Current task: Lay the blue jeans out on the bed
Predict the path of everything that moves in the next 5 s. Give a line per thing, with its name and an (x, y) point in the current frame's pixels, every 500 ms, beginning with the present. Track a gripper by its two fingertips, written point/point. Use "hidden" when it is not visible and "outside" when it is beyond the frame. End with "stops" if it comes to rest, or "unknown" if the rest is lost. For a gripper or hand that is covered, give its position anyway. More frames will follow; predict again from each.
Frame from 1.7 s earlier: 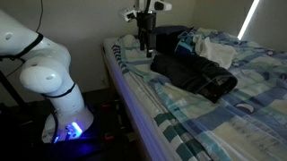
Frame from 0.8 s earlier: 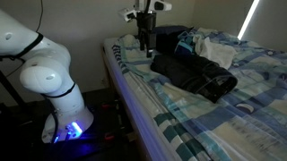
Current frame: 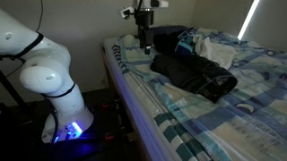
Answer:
gripper: (148, 54)/(143, 49) (150, 50)/(145, 46) (153, 47)/(152, 43) (158, 43)/(162, 40) (164, 43)/(171, 40) (164, 44)/(171, 41) (174, 55)/(181, 51) (181, 57)/(189, 52) (186, 59)/(194, 54) (189, 60)/(194, 56) (192, 59)/(193, 58)

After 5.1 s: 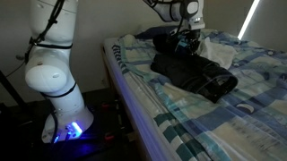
gripper: (193, 58)/(193, 58) (196, 50)/(196, 50) (195, 43)/(195, 43) (187, 46)/(191, 44) (182, 48)/(191, 43) (186, 54)/(194, 50) (190, 61)/(198, 57) (191, 65)/(197, 63) (192, 66)/(193, 65) (193, 64)/(193, 63) (192, 58)/(193, 58)

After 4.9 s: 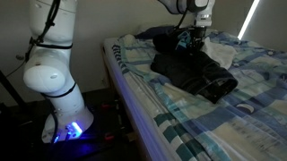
dark blue jeans: (195, 74) (193, 74) (191, 74) (189, 73) (188, 74) (187, 74) (186, 75) (183, 79) (180, 84) stops
gripper: (192, 60)/(193, 59) (188, 55)/(188, 55) (175, 53)/(176, 53) (160, 50)/(161, 50) (153, 49)/(154, 49) (153, 49)/(154, 50) (149, 54)/(150, 54) (139, 62)/(139, 62) (132, 70)/(133, 70) (127, 72)/(130, 73) (123, 67)/(137, 71)

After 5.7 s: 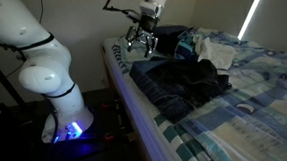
dark blue jeans: (178, 85) (178, 85) (178, 85) (178, 85) (178, 85) (178, 86) (178, 86) (178, 86) (178, 85) (176, 82) (174, 79)
gripper: (130, 53)/(145, 57) (133, 49)/(146, 55) (144, 47)/(156, 51) (157, 50)/(171, 51) (163, 54)/(178, 55) (165, 59)/(180, 60) (162, 63)/(175, 64) (164, 65)/(169, 66) (164, 61)/(165, 62) (152, 52)/(153, 53) (143, 46)/(144, 46)

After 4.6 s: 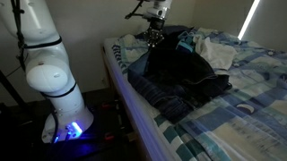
gripper: (150, 51)/(150, 51) (142, 46)/(142, 46) (133, 45)/(134, 46) (128, 46)/(128, 46) (126, 47)/(128, 47) (123, 43)/(132, 45) (133, 42)/(144, 43) (148, 45)/(157, 45) (157, 50)/(161, 48) (158, 53)/(162, 51) (159, 53)/(162, 51)

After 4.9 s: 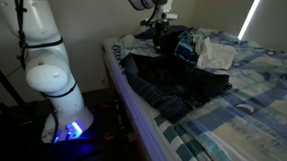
gripper: (159, 53)/(162, 51) (160, 54)/(162, 52) (161, 59)/(162, 56) (159, 62)/(160, 59) (161, 58)/(161, 58) (153, 49)/(153, 48) (143, 44)/(144, 44) (136, 42)/(136, 42) (131, 40)/(131, 40) (129, 38)/(129, 38) (129, 38)/(129, 37)

